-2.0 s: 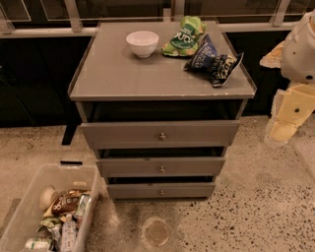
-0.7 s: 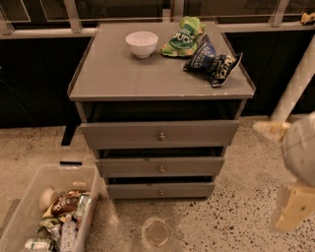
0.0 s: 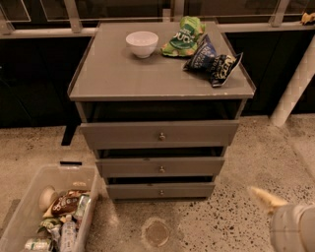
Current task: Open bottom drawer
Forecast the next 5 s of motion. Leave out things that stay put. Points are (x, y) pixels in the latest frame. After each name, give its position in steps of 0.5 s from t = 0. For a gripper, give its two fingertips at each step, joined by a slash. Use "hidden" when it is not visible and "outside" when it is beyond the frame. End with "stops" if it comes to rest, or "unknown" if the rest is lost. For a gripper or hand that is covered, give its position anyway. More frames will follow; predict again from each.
robot gripper with yellow fingers: (249, 188)/(263, 250) (227, 232)/(239, 250) outside outside outside (204, 209)/(209, 250) (199, 184)/(202, 238) (199, 193)/(201, 247) (200, 204)/(200, 250) (201, 211)/(198, 250) (201, 204)/(196, 247)

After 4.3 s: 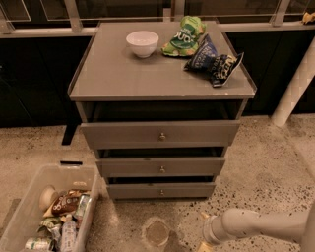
robot gripper with yellow fingers: (201, 213)/(199, 250) (201, 206)/(197, 248) (201, 200)/(194, 244) (200, 188)/(191, 232) (199, 178)/(189, 220) (199, 175)/(188, 217) (199, 171)/(188, 210) (200, 172)/(188, 208) (200, 172)/(188, 208) (201, 184)/(188, 221) (200, 190)/(188, 227)

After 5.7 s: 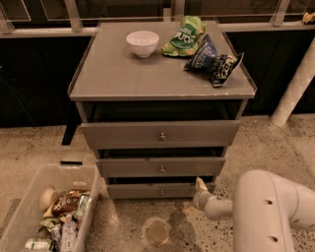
robot gripper with yellow fingers: (197, 178)/(185, 211) (196, 177)/(183, 205) (196, 176)/(183, 203) (196, 176)/(183, 203) (196, 178)/(182, 208) (195, 181)/(180, 214) (196, 181)/(180, 216) (196, 181)/(180, 215) (196, 178)/(180, 210) (195, 176)/(180, 205) (193, 177)/(181, 198)

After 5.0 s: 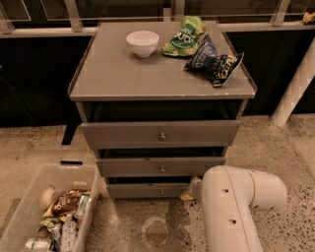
grey wooden drawer with knob: (161, 188) (161, 188) (161, 188) (161, 188) (161, 188) (161, 190) (160, 192) (161, 192) (161, 193) stops
robot gripper with yellow fingers: (193, 177)/(181, 198) (191, 178)/(183, 192) (190, 178)/(183, 191) (190, 178)/(183, 192) (190, 178)/(184, 192) (190, 180)/(183, 195) (190, 183)/(183, 198) (191, 183)/(184, 198) (191, 185)/(184, 200) (191, 187)/(184, 202) (191, 189)/(185, 205)

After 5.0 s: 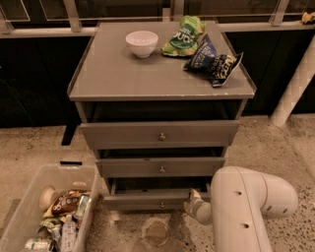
grey wooden drawer with knob: (160, 195) (161, 196) (161, 196) (161, 197) (161, 198) (161, 199) (160, 200) stops
robot gripper with yellow fingers: (191, 189)/(185, 205) (192, 192)/(185, 208) (192, 192)/(185, 208) (192, 193)/(185, 209) (192, 195)/(185, 211) (192, 197)/(185, 212) (192, 199)/(185, 215) (192, 201)/(184, 216) (192, 202)/(184, 218) (192, 203)/(184, 219) (191, 205)/(184, 220)

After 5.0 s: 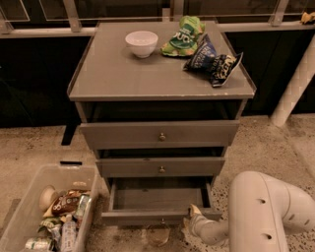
grey wooden drawer with knob: (161, 202) (161, 203) (161, 203) (161, 204) (161, 204) (162, 205) (162, 206) (162, 207) stops
robot gripper with yellow fingers: (191, 205)/(184, 220) (191, 205)/(184, 220) (191, 206)/(185, 220) (191, 207)/(184, 222) (192, 209)/(186, 224) (193, 209)/(186, 225) (193, 211)/(188, 227) (194, 214)/(189, 230) (194, 216)/(189, 232) (195, 217)/(190, 234) (195, 219)/(190, 235)

